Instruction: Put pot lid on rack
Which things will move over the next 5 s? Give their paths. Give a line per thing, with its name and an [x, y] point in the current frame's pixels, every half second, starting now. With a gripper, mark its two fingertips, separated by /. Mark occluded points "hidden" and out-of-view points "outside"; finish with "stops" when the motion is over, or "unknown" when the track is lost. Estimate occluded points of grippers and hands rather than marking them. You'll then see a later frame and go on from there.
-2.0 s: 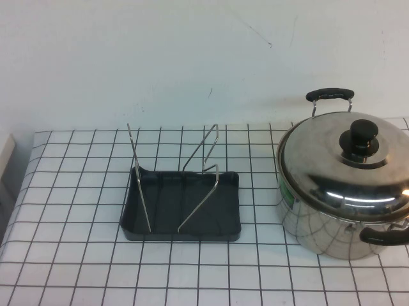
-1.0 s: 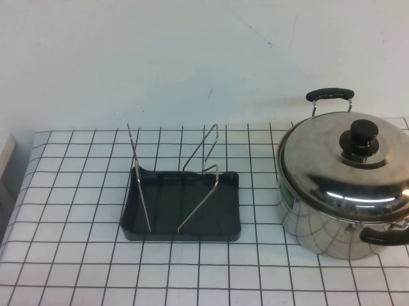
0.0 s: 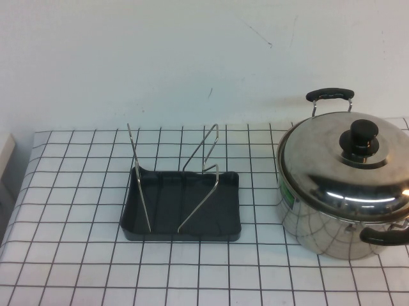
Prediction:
steel pot lid with black knob: [355, 163] [355, 163] [355, 163] [355, 163] [355, 163] [355, 163] [355, 163] [355, 163] [353, 159] [364, 141] [368, 128]
robot's right gripper: outside outside outside outside outside [405, 121]/outside [348, 119]/[395, 107] [333, 132]/[376, 125] [336, 127]/[358, 123] [372, 81]/[398, 76] [382, 84]/[408, 79]

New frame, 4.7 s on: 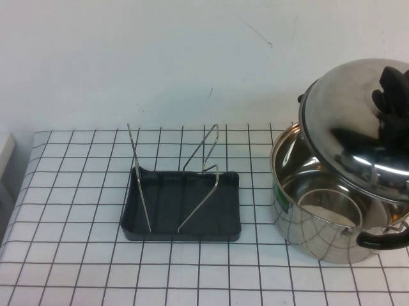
steel pot lid with black knob: [373, 130] [365, 127] [358, 125] [319, 126] [288, 137] [283, 138] [280, 133] [267, 117] [252, 96] [231, 76] [211, 98]
robot's left gripper: outside outside outside [51, 278]/[51, 278] [99, 174]/[106, 167] [183, 110]/[200, 97] [242, 77]/[263, 61] [256, 53]/[267, 42] [265, 52]/[269, 49] [233, 24]/[238, 22] [247, 82]/[253, 84]
robot's right gripper: [384, 76]/outside [380, 88]/[406, 83] [376, 69]/[400, 69] [340, 65]/[355, 70] [302, 76]/[315, 74] [301, 76]/[314, 74] [299, 78]/[311, 75] [298, 79]/[311, 76] [290, 87]/[311, 80] [302, 83]/[327, 71] [305, 86]/[334, 56]

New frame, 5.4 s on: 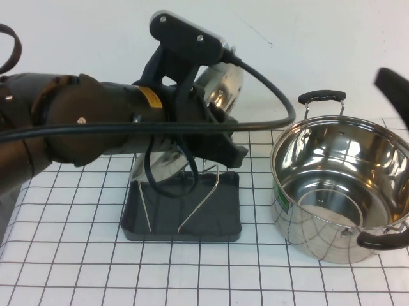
steel pot lid with black knob: [190, 115] [207, 117] [216, 113] [231, 103] [237, 104] [226, 120] [215, 135] [214, 146] [219, 158] stops
black lid rack with wire supports: [181, 196] [181, 196] [187, 197] [204, 200] [204, 199] [204, 197] [203, 195] [206, 194] [212, 194] stops
robot's left gripper: [229, 101]/[235, 104] [248, 103]/[254, 106] [266, 104]/[272, 107] [276, 88]/[282, 91] [286, 90]/[293, 91] [275, 119]/[282, 122] [259, 123]/[265, 125] [262, 134]/[268, 136] [237, 157]/[270, 176] [219, 116]/[256, 137] [102, 122]/[103, 123]
robot's right gripper: [380, 69]/outside outside outside outside outside outside outside outside outside outside outside

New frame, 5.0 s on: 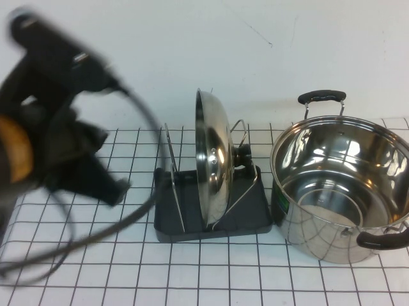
robot's left gripper: [102, 122]/[103, 123] [5, 247]/[5, 247] [9, 302]/[9, 302] outside stops

